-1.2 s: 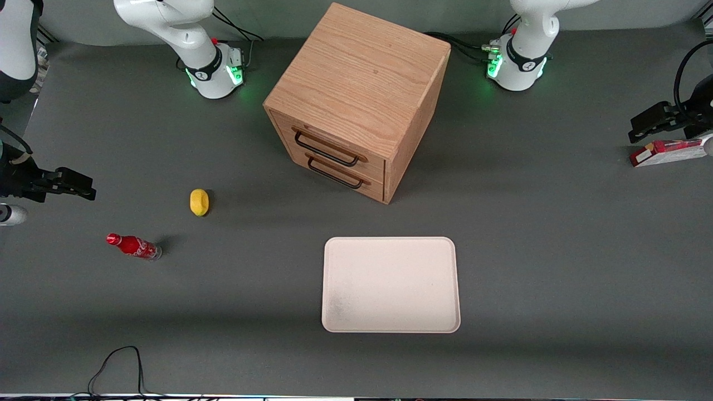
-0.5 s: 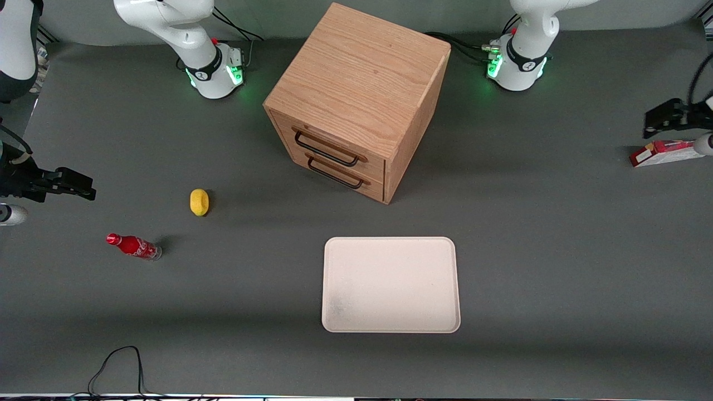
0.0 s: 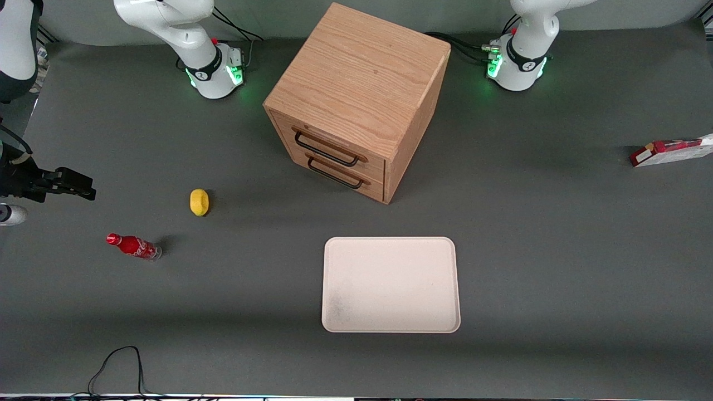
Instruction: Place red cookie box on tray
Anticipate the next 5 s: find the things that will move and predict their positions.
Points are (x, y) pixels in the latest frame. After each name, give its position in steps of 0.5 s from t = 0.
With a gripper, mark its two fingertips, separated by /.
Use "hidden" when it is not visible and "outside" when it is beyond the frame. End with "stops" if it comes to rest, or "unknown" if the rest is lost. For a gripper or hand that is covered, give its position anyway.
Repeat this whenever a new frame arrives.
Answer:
red cookie box: (673, 151) (673, 151) (673, 151) (673, 151) (673, 151) (673, 162) (672, 173) (672, 184) (607, 212) (540, 240) (482, 266)
gripper: outside outside outside (689, 120)/(703, 146) (681, 131)/(695, 155) (683, 143)/(689, 152) (683, 157)/(684, 158) (693, 175)/(693, 176) (645, 198)/(646, 199) (538, 227)/(540, 227) (483, 267)/(484, 267)

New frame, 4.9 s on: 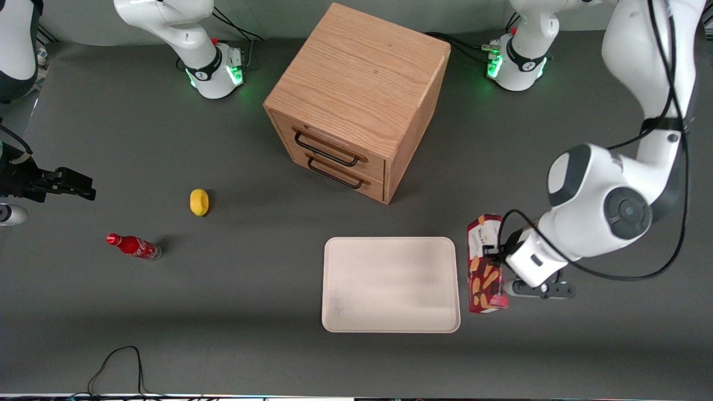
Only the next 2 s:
red cookie box: (486, 264) (465, 273) (448, 281) stops
gripper: (490, 262)/(491, 262) (451, 279)/(452, 279) (448, 280)/(454, 280) (453, 285)/(487, 284) (550, 226)/(592, 221)

